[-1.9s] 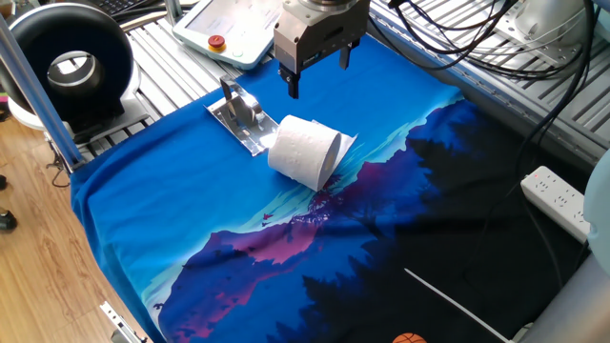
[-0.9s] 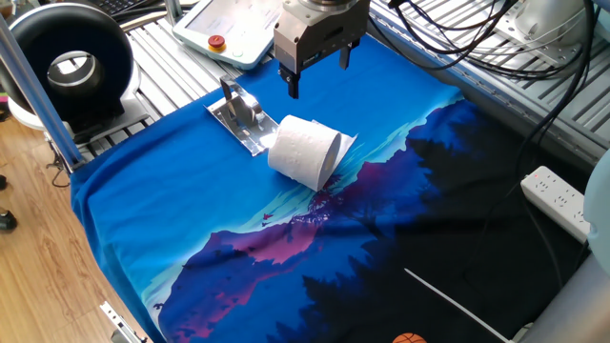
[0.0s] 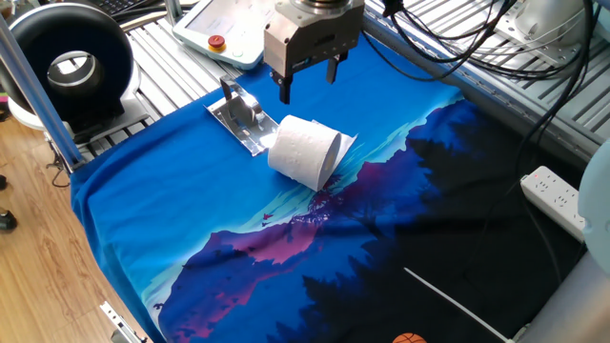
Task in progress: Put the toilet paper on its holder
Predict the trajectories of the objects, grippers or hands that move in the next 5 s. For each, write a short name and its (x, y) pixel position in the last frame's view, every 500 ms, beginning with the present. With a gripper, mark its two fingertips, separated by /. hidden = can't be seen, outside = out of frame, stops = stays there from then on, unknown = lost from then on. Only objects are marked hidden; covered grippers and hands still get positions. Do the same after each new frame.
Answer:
robot gripper: (286, 103)/(331, 82) (298, 97)/(328, 80) (309, 91)/(325, 80) (310, 87)/(316, 83) (307, 90)/(311, 88) (303, 98)/(307, 96) (298, 106)/(302, 104) (295, 108)/(299, 107) (301, 112)/(305, 110) (310, 118)/(314, 116) (320, 122)/(324, 120)

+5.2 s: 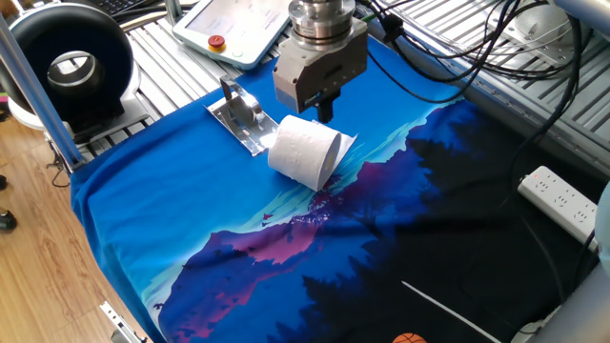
white toilet paper roll: (305, 152) (305, 152) (305, 152) (305, 152) (305, 152) (305, 152) (305, 152) (307, 155) (311, 159) (317, 159) (323, 160)
robot gripper: (324, 122)/(328, 120) (317, 119)/(321, 117) (310, 120)/(314, 118) (289, 121)/(293, 119) (268, 122)/(272, 120) (259, 130)/(263, 127) (262, 142)/(266, 140) (268, 155)/(272, 152) (274, 164)/(278, 161) (281, 170)/(286, 167) (291, 174)/(296, 171)

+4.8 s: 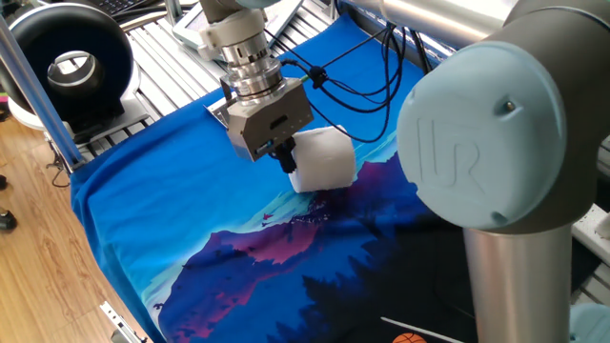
robot gripper: (288, 172)/(293, 170) (296, 176)/(301, 173) (300, 180)/(306, 178) (296, 182)/(302, 179) (294, 180)/(300, 177) (304, 175)/(310, 171) (309, 173)/(315, 169) (298, 172)/(304, 169) (296, 156)/(301, 153) (296, 121)/(301, 119) (298, 115)/(303, 113)

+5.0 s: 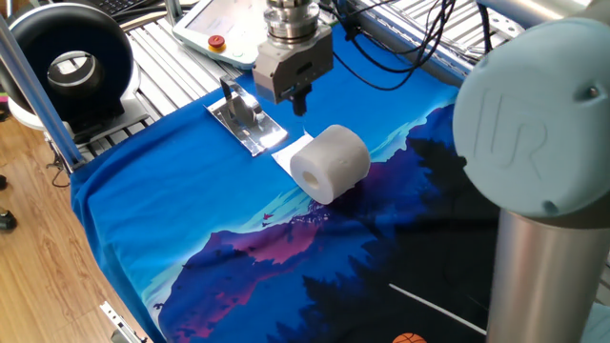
robot gripper: (298, 115)/(303, 113) (292, 128)/(309, 115) (286, 140)/(316, 117) (280, 152)/(322, 118) (287, 152)/(327, 118) (291, 152)/(331, 119) (291, 153)/(331, 119) (291, 153)/(332, 121) stops

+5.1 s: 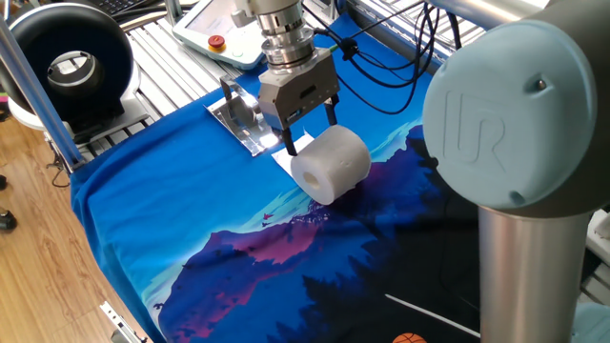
robot gripper: (294, 155)/(334, 125) (297, 153)/(333, 127) (295, 155)/(335, 125) (295, 157)/(335, 126) (295, 159)/(335, 127) (291, 157)/(332, 126) (290, 157)/(331, 126) (291, 161)/(331, 129) (292, 164)/(332, 129) (292, 167)/(333, 132) (294, 170)/(335, 135)

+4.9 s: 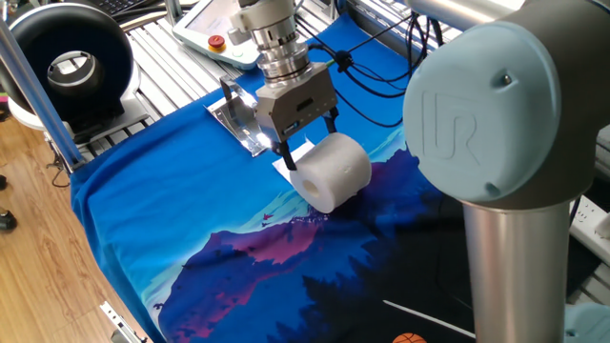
white toilet paper roll: (331, 172) (333, 174) (333, 176) (333, 176) (333, 175) (332, 177) (331, 178) (331, 175) (332, 168) (333, 155) (330, 141)
robot gripper: (293, 170)/(334, 134) (299, 172)/(340, 136) (302, 176)/(342, 140) (302, 180)/(342, 144) (303, 183)/(343, 146) (301, 185)/(341, 148) (300, 186)/(341, 149) (302, 185)/(342, 149) (302, 178)/(344, 143) (303, 164)/(348, 127) (300, 148)/(348, 112)

